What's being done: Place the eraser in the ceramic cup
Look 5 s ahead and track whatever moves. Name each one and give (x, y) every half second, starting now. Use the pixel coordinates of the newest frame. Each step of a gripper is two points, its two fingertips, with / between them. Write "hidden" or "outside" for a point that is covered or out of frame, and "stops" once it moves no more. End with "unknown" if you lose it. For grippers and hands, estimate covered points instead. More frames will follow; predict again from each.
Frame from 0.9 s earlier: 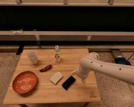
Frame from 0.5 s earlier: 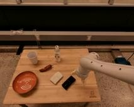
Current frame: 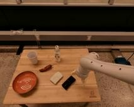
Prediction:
black eraser: (69, 83) (69, 83) (69, 83) (69, 83) (69, 83) (69, 83) (69, 83) (69, 83) (69, 82) (67, 80) (62, 75)
robot's right gripper: (83, 85)/(70, 75) (83, 85)/(70, 75) (83, 85)/(70, 75) (83, 85)/(70, 76) (79, 84)/(67, 76) (78, 83)/(66, 76) (78, 83)/(66, 76) (76, 82)/(68, 78) (73, 80)/(71, 79) (70, 76)/(69, 76) (64, 72)/(64, 71)

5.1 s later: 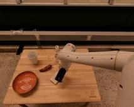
black eraser: (61, 75) (54, 68) (52, 65) (51, 62) (50, 60) (45, 56) (40, 52) (35, 50) (32, 50) (31, 49) (30, 49)
robot's right gripper: (63, 70)/(62, 70) (55, 64)/(54, 64) (53, 61)/(52, 61) (53, 61)/(52, 61) (50, 55)/(49, 55) (44, 51)/(43, 51) (39, 48)/(38, 48) (34, 46)/(33, 46) (31, 46)/(30, 46) (30, 45)/(29, 46) (31, 44)/(26, 45)

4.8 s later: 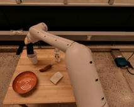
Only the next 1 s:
black eraser: (30, 49) (31, 50) (32, 52)
robot's right gripper: (29, 44)/(28, 45) (34, 44)/(25, 46) (37, 46)/(24, 48)

